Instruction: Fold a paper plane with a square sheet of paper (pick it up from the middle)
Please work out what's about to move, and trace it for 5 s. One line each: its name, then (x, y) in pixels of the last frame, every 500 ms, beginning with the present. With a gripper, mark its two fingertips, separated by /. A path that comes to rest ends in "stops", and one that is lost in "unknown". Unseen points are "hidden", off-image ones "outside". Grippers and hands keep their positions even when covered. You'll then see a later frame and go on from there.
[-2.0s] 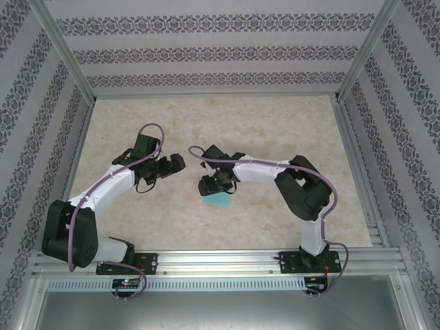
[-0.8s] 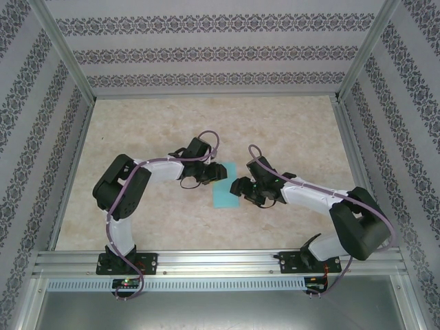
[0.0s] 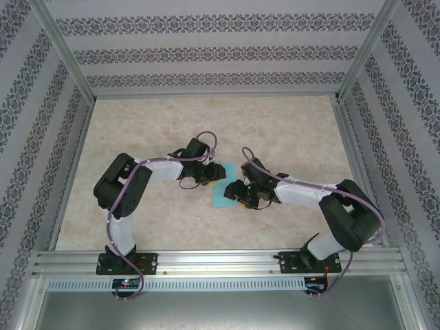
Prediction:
robot's left gripper: (217, 180)/(224, 177) (217, 181)/(224, 177) (217, 181)/(224, 178) (216, 174)/(223, 171) (214, 177)/(220, 175) (214, 177)/(220, 175) (215, 177)/(220, 176) (215, 177)/(220, 176) (215, 177)/(220, 176) (209, 170)/(214, 168) (203, 172)/(209, 170)
robot's right gripper: (226, 197)/(236, 202) (229, 196)/(235, 199) (228, 192)/(229, 193) (224, 190)/(225, 191) (222, 189)/(223, 190) (221, 190)/(222, 190) (221, 190)/(222, 191) (221, 190)/(222, 191) (220, 190)/(221, 191) (215, 187)/(222, 191) (214, 187)/(222, 191)

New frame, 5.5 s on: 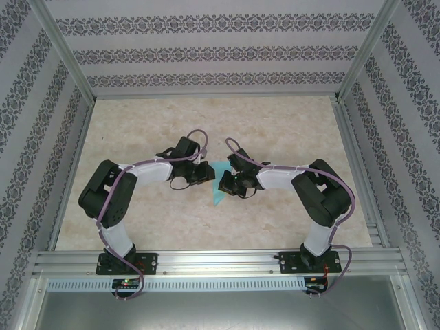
robot's left gripper: (212, 179)/(214, 178) (216, 187)/(217, 187) stops
robot's right gripper: (220, 190)/(221, 190) (220, 190)/(221, 190) (220, 185)/(222, 186) (223, 183)/(224, 184) (224, 186)/(225, 187) (227, 184)/(227, 184) (228, 177)/(229, 178) (229, 177)/(230, 177) (217, 192)/(218, 192) (215, 196)/(216, 197) (215, 197)/(216, 197)

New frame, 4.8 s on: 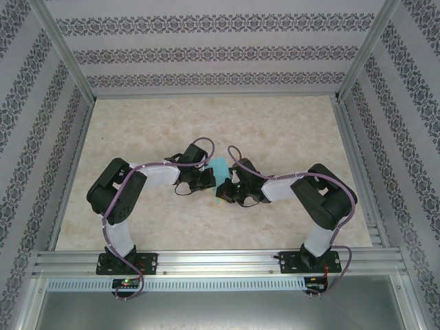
robot's left gripper: (213, 186)/(213, 186) (211, 184)/(212, 183) (215, 185)/(217, 184) (214, 187)/(214, 187) (213, 187)/(214, 187) (214, 187)/(214, 187) (214, 186)/(214, 186) (206, 187)/(207, 186) (210, 199)/(211, 199) stops
robot's right gripper: (215, 197)/(216, 197) (215, 197)/(216, 197) (216, 197)/(216, 197) (216, 198)/(216, 198) (217, 203)/(218, 204) (220, 188)/(221, 188) (221, 190)/(221, 191) (215, 194)/(215, 194) (213, 193)/(214, 194) (216, 190)/(217, 190) (228, 172)/(229, 172)

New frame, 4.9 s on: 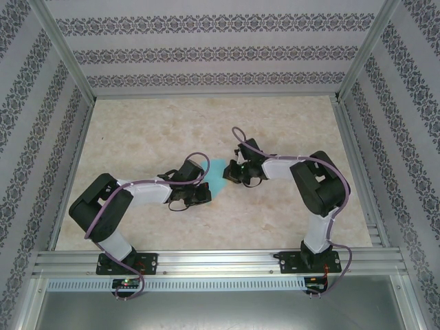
turquoise paper sheet: (214, 178) (214, 178) (214, 178) (214, 178) (214, 180) (215, 180) (215, 181) (216, 179) (222, 171) (230, 167) (228, 173)
robot's left gripper: (208, 200)/(209, 200) (208, 200)/(208, 200) (208, 200)/(208, 200) (208, 200)/(208, 200) (207, 191)/(208, 191) (205, 187)/(206, 187) (202, 189)/(203, 188) (202, 189)/(203, 189) (195, 173)/(204, 172) (196, 168)/(215, 174) (211, 175)/(222, 186)
robot's right gripper: (224, 177)/(225, 178) (221, 171)/(222, 171) (215, 188)/(215, 188) (230, 177)/(230, 177) (229, 173)/(234, 176) (222, 180)/(229, 184) (219, 183)/(224, 186) (218, 183)/(219, 184) (226, 168)/(226, 168) (231, 166)/(231, 166) (229, 174)/(229, 174)

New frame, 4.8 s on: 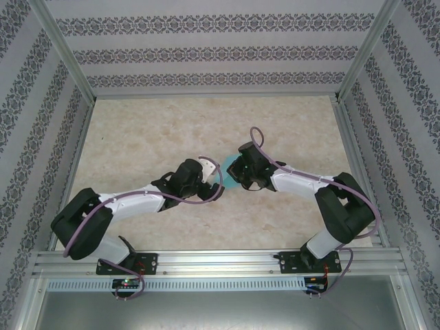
turquoise paper sheet: (228, 173) (228, 173) (228, 173) (230, 177) (230, 181) stops
robot's left gripper: (206, 175)/(221, 187) (215, 180)/(222, 189) (219, 180)/(223, 185) (219, 184)/(221, 185) (222, 188)/(223, 188) (223, 188)/(224, 189) (222, 189)/(222, 189) (221, 189)/(223, 189) (222, 189)/(226, 189) (216, 181)/(222, 182) (218, 183)/(221, 183)
robot's right gripper: (229, 173)/(229, 173) (229, 174)/(229, 174) (228, 174)/(228, 174) (228, 162)/(235, 171) (231, 173)/(237, 178) (230, 175)/(235, 178) (229, 177)/(234, 181) (227, 178)/(233, 182) stops

